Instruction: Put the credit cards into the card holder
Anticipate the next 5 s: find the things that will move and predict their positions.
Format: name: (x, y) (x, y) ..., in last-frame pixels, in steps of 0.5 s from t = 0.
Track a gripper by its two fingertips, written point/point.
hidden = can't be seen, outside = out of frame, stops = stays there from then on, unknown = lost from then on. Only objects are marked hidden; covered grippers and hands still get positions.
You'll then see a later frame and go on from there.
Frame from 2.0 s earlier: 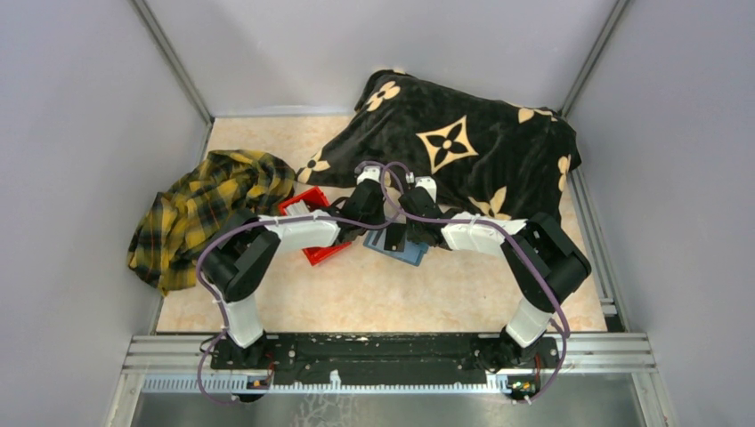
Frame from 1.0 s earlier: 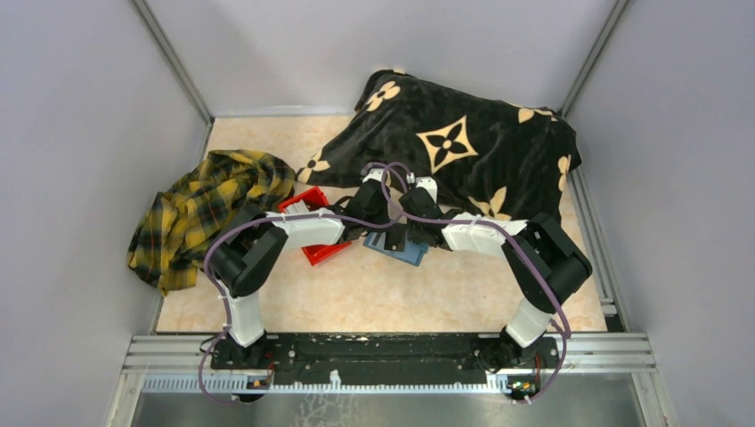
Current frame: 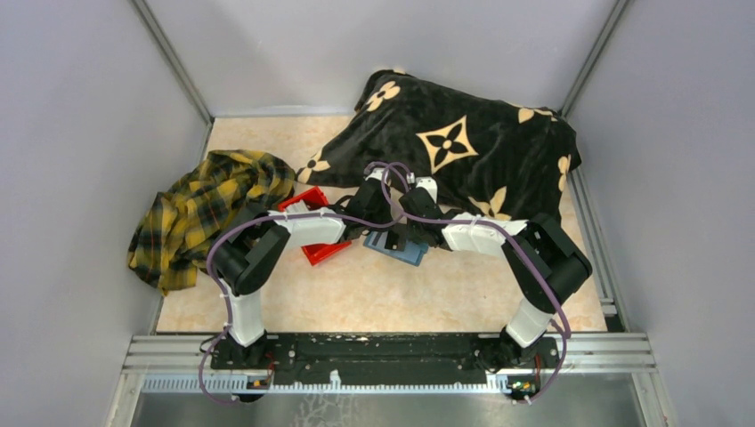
robot's right gripper: (414, 233)/(418, 232) (419, 235)/(426, 235) (419, 229)/(426, 229) (412, 216)/(413, 216) (409, 220)/(410, 220) (420, 211)/(422, 211) (440, 248)/(441, 248) (434, 245)/(434, 245) stops

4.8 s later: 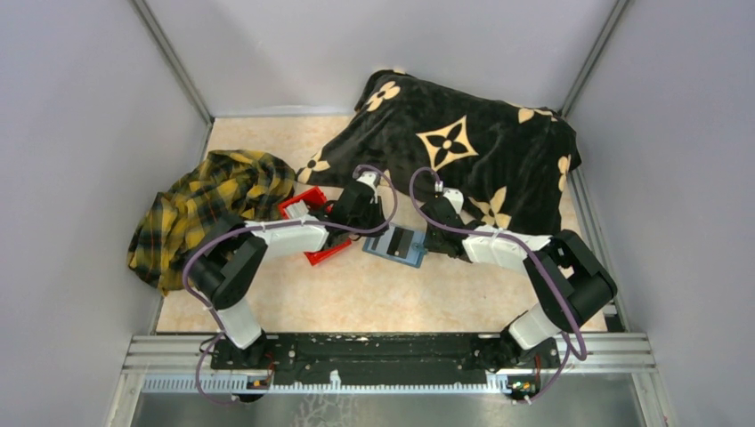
robot's left gripper: (385, 225)/(387, 225) (386, 235)/(386, 235) (389, 242)/(389, 242) (396, 241)/(396, 241) (398, 241)/(398, 241) (404, 239)/(404, 239) (365, 214)/(368, 214) (312, 241)/(322, 235) (287, 258)/(302, 246) (282, 249)/(297, 236) (291, 243)/(305, 233)
robot's right gripper: (431, 242)/(431, 242) (431, 242)/(431, 242) (431, 242)/(431, 242) (430, 242)/(431, 242) (430, 242)/(431, 242) (430, 242)/(430, 242) (424, 225)/(431, 225) (344, 190)/(358, 185) (307, 198)/(319, 191) (301, 205)/(313, 198) (300, 208)/(312, 202)

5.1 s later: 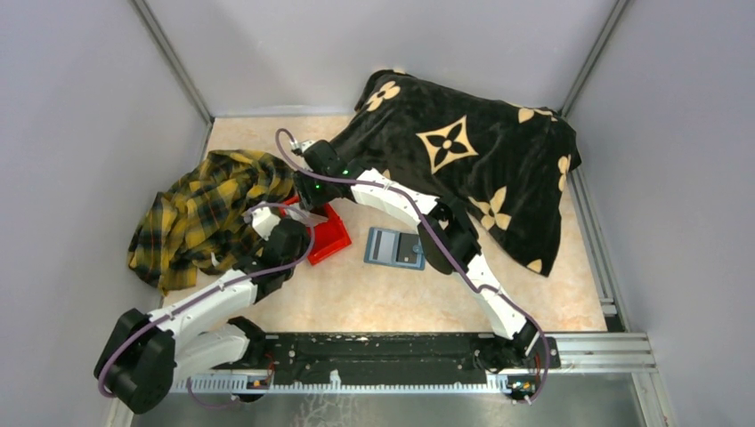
robot's right gripper: (300, 208)/(311, 203) (300, 208)/(309, 205) (300, 209)/(310, 204) (297, 211)/(304, 208) (299, 213)/(303, 211) (302, 216)/(305, 215) (304, 218)/(306, 217) (303, 219)/(307, 217) (303, 220)/(307, 218) (299, 220)/(302, 219) (317, 214)/(318, 214)

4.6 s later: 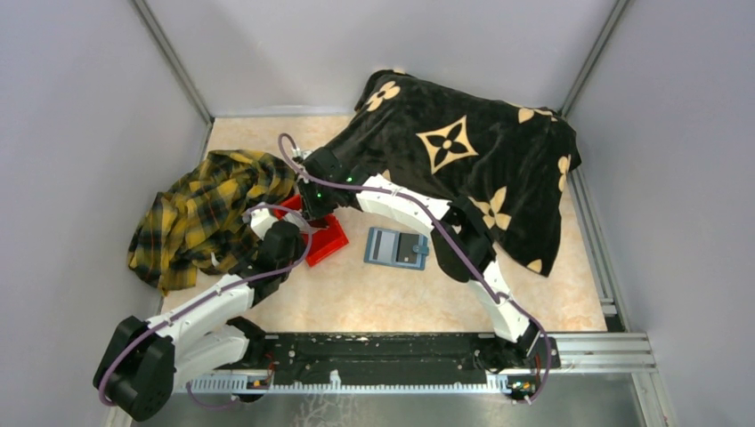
black credit card: (316, 222) (318, 219) (321, 217) (330, 223) (339, 232) (349, 240) (352, 239) (354, 237) (359, 235) (366, 226) (371, 222)
robot's left gripper: (295, 240)/(300, 237) (294, 240)/(304, 234) (292, 224)/(304, 217) (316, 204)/(328, 194) (340, 224)/(351, 213) (342, 238)/(353, 226) (345, 237)/(355, 225) (354, 233)/(354, 233) (358, 226)/(358, 226) (364, 220)/(364, 220) (371, 216)/(371, 216)
robot's right gripper: (302, 220)/(304, 219) (320, 210)/(320, 210) (335, 209)/(336, 209) (349, 224)/(349, 224) (359, 239)/(359, 238) (359, 242)/(359, 242) (349, 250)/(350, 250) (346, 253)/(346, 253) (366, 265)/(381, 255) (401, 219)/(415, 218) (383, 225)/(392, 227)

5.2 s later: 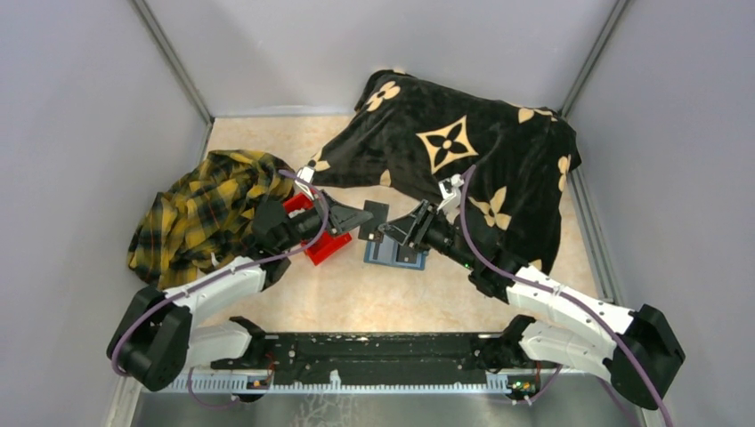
black credit card: (373, 221) (376, 221) (392, 227) (407, 234) (412, 238) (414, 239) (416, 239) (418, 239) stops
robot's left gripper: (373, 215)/(373, 215) (377, 216)/(377, 216) (374, 221)/(376, 218) (372, 230)/(378, 228) (364, 248)/(370, 246) stops
robot's right gripper: (380, 225)/(387, 227) (376, 226)/(377, 227) (386, 229)/(387, 229) (410, 238)/(410, 238) (407, 237)/(407, 237) (416, 246)/(416, 246) (425, 245)/(425, 245) stops

